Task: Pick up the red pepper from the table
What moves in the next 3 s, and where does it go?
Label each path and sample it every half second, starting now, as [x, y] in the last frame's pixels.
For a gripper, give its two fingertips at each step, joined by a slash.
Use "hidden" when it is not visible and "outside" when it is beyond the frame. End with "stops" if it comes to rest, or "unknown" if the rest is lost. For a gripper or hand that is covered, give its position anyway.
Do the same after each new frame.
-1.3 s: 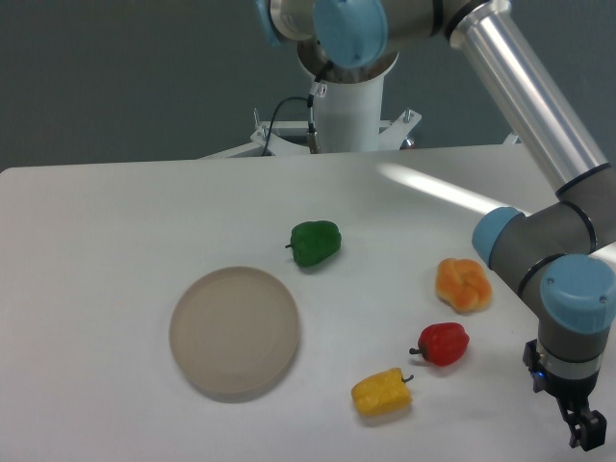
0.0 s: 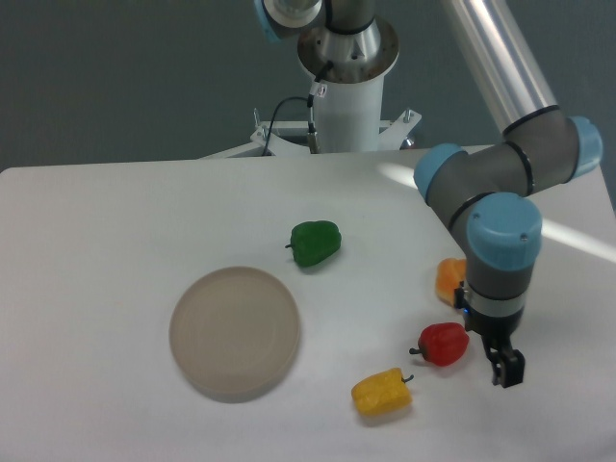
red pepper: [443, 344] [443, 344] [443, 344] [442, 344] [438, 343] [450, 340] [515, 314]
gripper: [505, 378]/[477, 329] [476, 363]/[452, 315] [466, 357]/[439, 312] [459, 356]/[428, 313] [453, 355]/[431, 324] [462, 348]/[450, 331] [531, 325]/[521, 306]

